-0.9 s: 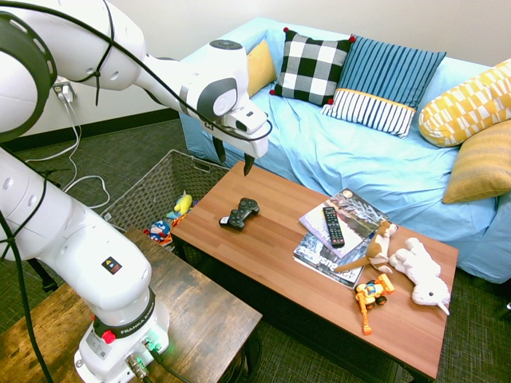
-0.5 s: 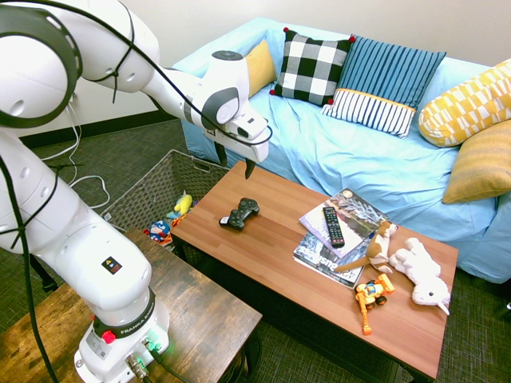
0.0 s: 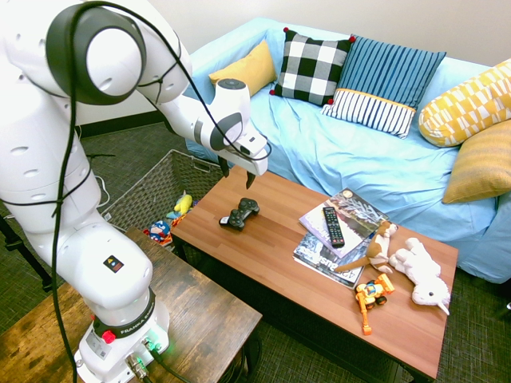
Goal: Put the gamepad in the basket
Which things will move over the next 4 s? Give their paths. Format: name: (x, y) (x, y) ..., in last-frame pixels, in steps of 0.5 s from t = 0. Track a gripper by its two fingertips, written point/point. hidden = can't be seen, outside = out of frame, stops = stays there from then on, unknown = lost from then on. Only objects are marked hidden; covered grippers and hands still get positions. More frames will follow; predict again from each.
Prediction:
black gamepad: (240, 214) (240, 214) (240, 214) (240, 214) (241, 213) (244, 207) (221, 175) (195, 166) (173, 180)
robot gripper: (226, 177)/(247, 189) (230, 197)/(250, 209) (232, 208)/(251, 218) (232, 212)/(249, 222) (235, 211)/(249, 220) (240, 204)/(251, 213) (217, 172)/(228, 181) (190, 164)/(201, 172) (168, 177)/(179, 185)

